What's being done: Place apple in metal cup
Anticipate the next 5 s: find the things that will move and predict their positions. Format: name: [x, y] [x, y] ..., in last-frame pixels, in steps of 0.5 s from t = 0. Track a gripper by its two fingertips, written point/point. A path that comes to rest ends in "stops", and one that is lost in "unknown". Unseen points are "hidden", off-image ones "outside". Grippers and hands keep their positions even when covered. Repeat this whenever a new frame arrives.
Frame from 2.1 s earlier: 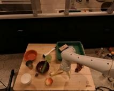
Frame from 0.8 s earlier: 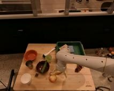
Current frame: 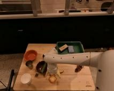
red-yellow apple: [53, 79] [52, 79] [52, 79] [55, 78] [55, 75] [56, 72] [56, 70] [53, 69] [51, 68] [49, 67] [47, 66]
robot's right gripper: [60, 79]/[46, 78] [57, 80]/[46, 81] [54, 81]/[51, 82] [55, 80]/[54, 80] [56, 77]/[55, 77] [56, 74]/[55, 74] [56, 71]/[55, 71] [52, 70]/[51, 70] [49, 69]/[48, 69] [46, 68]/[45, 68] [42, 66]/[41, 66]

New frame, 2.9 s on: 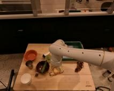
red-yellow apple: [56, 70] [54, 69] [52, 68] [50, 67] [48, 66] [46, 65] [43, 64] [41, 63] [39, 62] [37, 61] [35, 60]
robot's right gripper: [56, 72]/[55, 72] [53, 71]/[52, 71] [50, 70]/[49, 69] [47, 68]/[46, 68] [42, 66]/[41, 66] [38, 66]/[37, 66] [37, 65]/[36, 65] [37, 65]/[36, 65] [37, 65]/[36, 65] [35, 63]/[34, 63] [34, 62]/[34, 62]

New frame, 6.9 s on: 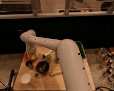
red-yellow apple: [34, 57] [31, 57] [30, 58] [29, 58] [28, 59] [28, 60] [29, 63] stops
robot's right gripper: [33, 59]/[32, 59] [30, 59]/[30, 60] [29, 60]/[28, 60] [28, 61]/[28, 61] [31, 61]/[24, 62] [34, 60]/[20, 62] stops

